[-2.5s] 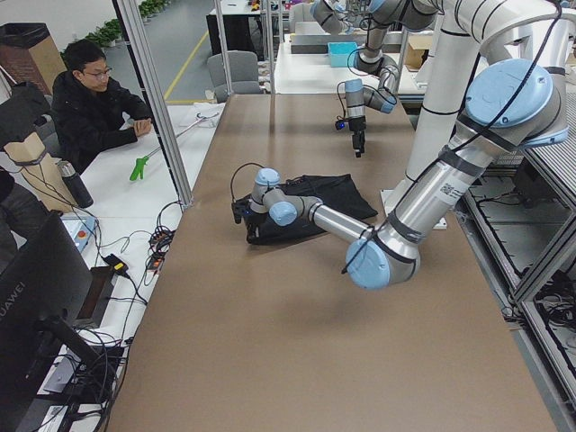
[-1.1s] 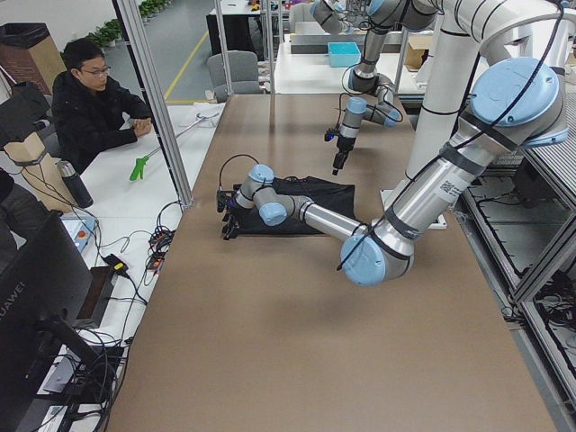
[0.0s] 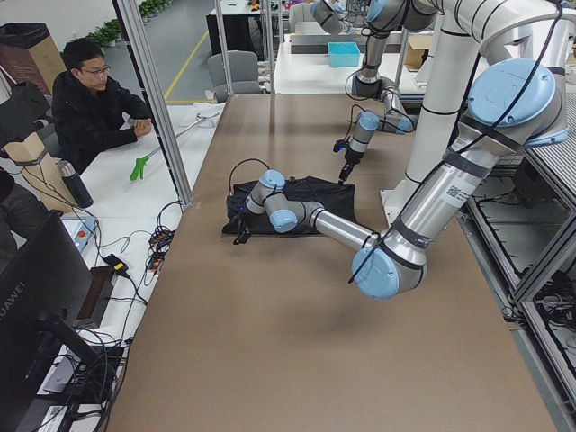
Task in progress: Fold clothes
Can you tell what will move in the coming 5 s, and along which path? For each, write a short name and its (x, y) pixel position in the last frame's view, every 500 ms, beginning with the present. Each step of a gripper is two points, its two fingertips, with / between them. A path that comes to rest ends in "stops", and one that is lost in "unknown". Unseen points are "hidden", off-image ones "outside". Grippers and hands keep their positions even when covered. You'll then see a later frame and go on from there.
black garment: (292, 208) (292, 208) (292, 208) (292, 208) (296, 206) (306, 202) stops
right gripper: (339, 185)/(343, 181) (341, 186)/(346, 182) (342, 187)/(349, 183) (341, 186)/(349, 182) (344, 181)/(351, 177) (353, 175)/(358, 170) (351, 175)/(355, 171) (350, 176)/(353, 172) (349, 178)/(355, 176) stops

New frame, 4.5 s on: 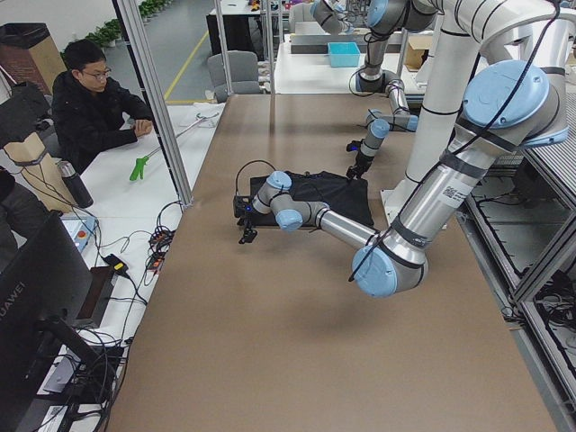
left gripper: (240, 243)/(250, 242) (241, 244)/(251, 243) (244, 244)/(254, 243) (266, 237)/(276, 237) (289, 231)/(298, 231) (326, 231)/(335, 231) (356, 231)/(365, 232) (364, 230)/(372, 230) (370, 227)/(377, 228) (372, 223)/(376, 224) (353, 220)/(356, 220)
right gripper: (347, 181)/(357, 180) (348, 180)/(355, 180) (349, 180)/(353, 180) (352, 176)/(356, 177) (354, 173)/(358, 174) (355, 173)/(359, 174) (356, 173)/(359, 174) (356, 173)/(360, 174) (356, 173)/(360, 174) (356, 173)/(360, 174) (341, 172)/(344, 173)

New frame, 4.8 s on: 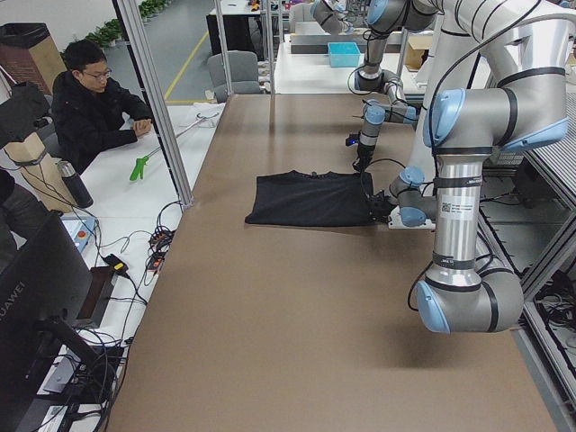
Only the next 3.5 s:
black garment: (312, 200) (300, 199) (288, 199) (276, 198) stops
left gripper: (373, 221)/(375, 222) (330, 217)/(333, 218) (288, 213)/(291, 214) (246, 209)/(248, 210) (231, 220)/(236, 220) (220, 232)/(227, 231) (205, 274)/(211, 273) (192, 320)/(195, 322)
right gripper: (356, 173)/(360, 174) (322, 170)/(326, 172) (289, 168)/(292, 170) (255, 166)/(257, 168) (251, 160)/(254, 159) (251, 153)/(254, 150) (253, 133)/(256, 129) (255, 110)/(258, 107)

